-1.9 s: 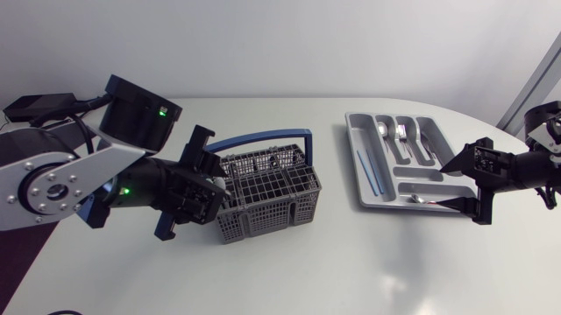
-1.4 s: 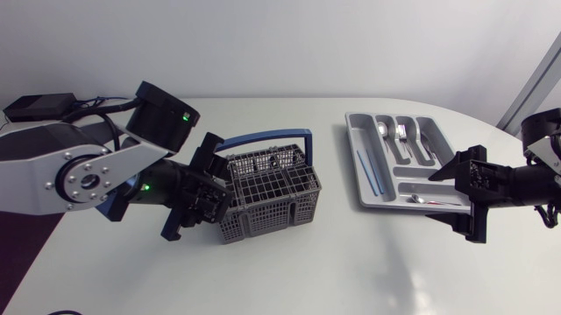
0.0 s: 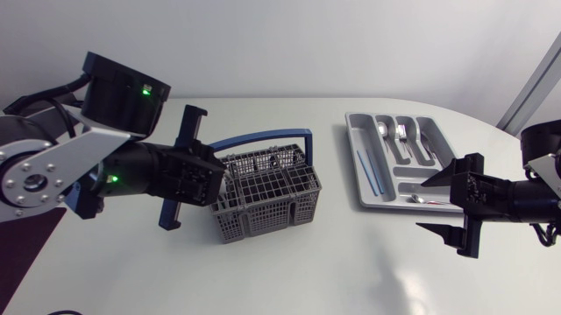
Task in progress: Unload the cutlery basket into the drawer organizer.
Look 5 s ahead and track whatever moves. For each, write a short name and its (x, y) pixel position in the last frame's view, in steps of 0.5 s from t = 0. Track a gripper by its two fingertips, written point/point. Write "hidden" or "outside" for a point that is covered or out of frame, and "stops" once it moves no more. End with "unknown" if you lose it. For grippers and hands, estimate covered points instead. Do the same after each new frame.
small metal spoon: (225, 189) (223, 181) (231, 145) (268, 146) (304, 146) (315, 150) (319, 154) (321, 155) (330, 159) (370, 179) (411, 199)
robot's left gripper: (225, 175)/(224, 179) (214, 166)/(213, 171) (216, 132)/(217, 138) (271, 137)/(274, 141) (282, 138)/(286, 140) (287, 144)/(291, 146) (289, 145)/(293, 147) (290, 146)/(294, 148) (250, 96)/(285, 108) (198, 74)/(218, 124) (198, 142)/(202, 189)
robot's right gripper: (415, 227)/(420, 187) (411, 224)/(420, 178) (380, 219)/(403, 167) (336, 192)/(373, 144) (314, 184)/(336, 155) (305, 162)/(319, 143) (305, 155)/(311, 147) (310, 150)/(311, 149) (322, 155)/(322, 155) (367, 192)/(367, 192) (408, 200)/(408, 200)

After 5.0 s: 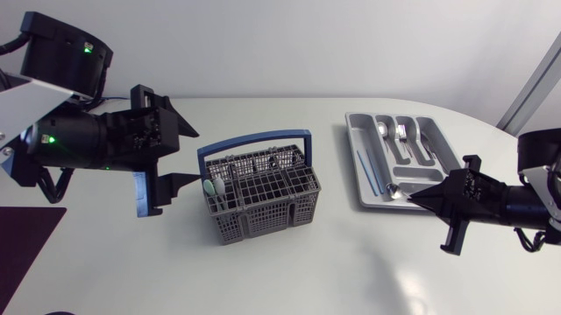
small metal spoon: (411, 199) (428, 187) (435, 201) stops
mint green plastic spoon: (216, 201) (216, 201) (216, 201) (222, 200) (227, 199) stops
robot's left gripper: (198, 142)/(202, 189) (178, 142)/(184, 187) (185, 148)/(192, 189) (195, 149)/(204, 188) (204, 149)/(214, 188) (188, 174)/(197, 213) (195, 194)/(197, 233) (199, 194)/(201, 232) (200, 194)/(202, 233) (203, 198)/(204, 236) (204, 198)/(205, 236)
robot's right gripper: (408, 200)/(408, 200) (425, 190)/(425, 190) (428, 202)/(431, 182) (342, 178)/(359, 147) (258, 186)/(285, 168) (216, 197)/(243, 177) (224, 184)/(245, 171) (229, 179)/(240, 173) (229, 181)/(235, 177) (228, 184)/(231, 183) (225, 183)/(225, 183)

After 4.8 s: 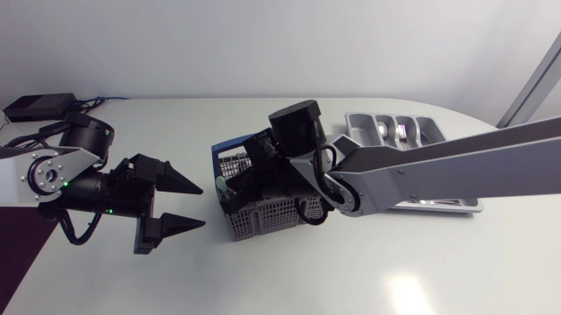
white plastic spoon: hidden (237, 196) (236, 193) (235, 188) (233, 191) (231, 178) (260, 149) (377, 138) (411, 169) (433, 193) (438, 198)
robot's left gripper: (204, 198)/(205, 236) (205, 199)/(206, 237) (207, 198)/(208, 237) (206, 197)/(208, 236) (207, 197)/(208, 237) (207, 196)/(208, 236) (207, 197)/(210, 236) (200, 195)/(213, 228) (203, 193)/(217, 224) (204, 193)/(219, 223) (202, 185)/(220, 213)
robot's right gripper: (227, 184)/(227, 183) (227, 181)/(227, 181) (227, 170)/(227, 170) (224, 170)/(224, 170) (223, 178)/(223, 178) (224, 167)/(224, 167) (256, 143)/(256, 143) (376, 132)/(376, 132) (424, 165)/(424, 165) (424, 185)/(424, 185) (415, 173)/(439, 157)

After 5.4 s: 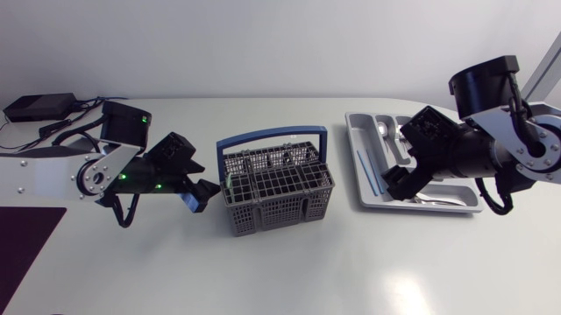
robot's left gripper: (204, 175)/(224, 198) (195, 164)/(217, 188) (204, 172)/(225, 204) (206, 159)/(233, 187) (226, 172)/(249, 198) (222, 166)/(248, 189) (225, 166)/(249, 182) (223, 173)/(242, 185) (227, 175)/(239, 183) (232, 174)/(236, 177) (238, 166)/(242, 169)
robot's right gripper: (381, 179)/(410, 155) (318, 182)/(346, 154) (279, 184)/(306, 154) (308, 190)/(335, 161) (342, 176)/(371, 151) (357, 193)/(384, 171) stops

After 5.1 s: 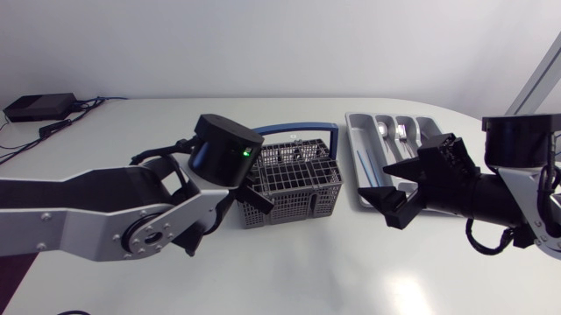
mint green plastic spoon: hidden hidden (219, 140) (253, 158) (288, 172) (299, 168) (300, 168) (301, 168) (306, 178) (371, 178) (419, 184)
robot's left gripper: (237, 165)/(241, 168) (231, 158)/(235, 161) (215, 133)/(220, 136) (242, 135)/(245, 136) (275, 157)/(278, 158) (289, 150)/(292, 151) (288, 151)/(291, 152) (288, 150)/(291, 152) (276, 138)/(298, 146) (216, 90)/(255, 102) (196, 128)/(232, 147)
robot's right gripper: (356, 192)/(383, 171) (358, 191)/(385, 169) (359, 190)/(388, 164) (342, 208)/(367, 167) (309, 202)/(331, 165) (291, 179)/(308, 157) (290, 169)/(302, 156) (292, 162)/(294, 160) (289, 172)/(290, 170) (361, 174)/(362, 172) (408, 188)/(408, 186)

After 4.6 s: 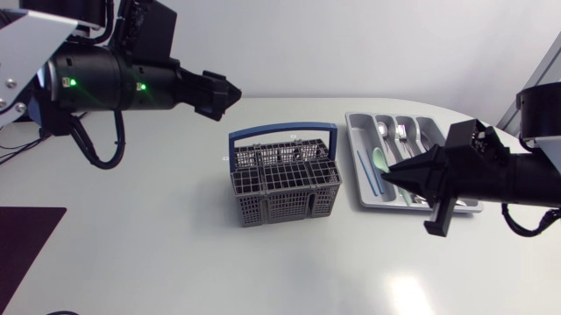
grey cutlery basket with blue handle: (285, 177) (285, 177) (285, 177) (284, 176) (283, 176) (274, 177) (266, 179) stops
mint green plastic spoon: (392, 177) (426, 186) (435, 192) (431, 196) (428, 199) stops
robot's left gripper: (208, 92)/(248, 106) (193, 133)/(229, 153) (191, 145)/(226, 164) (184, 155)/(218, 173) (202, 180)/(232, 198) (191, 178)/(221, 195) (181, 179)/(211, 197) (183, 182)/(213, 201) (181, 180)/(211, 199) (154, 155)/(190, 174) (118, 144)/(161, 161)
robot's right gripper: (379, 177)/(380, 175) (414, 186)/(414, 184) (423, 193)/(423, 190) (406, 181)/(413, 152) (334, 182)/(349, 155) (319, 194)/(335, 165) (313, 197)/(329, 167) (317, 194)/(334, 165) (324, 191)/(344, 162) (351, 160)/(384, 134) (398, 144)/(444, 122)

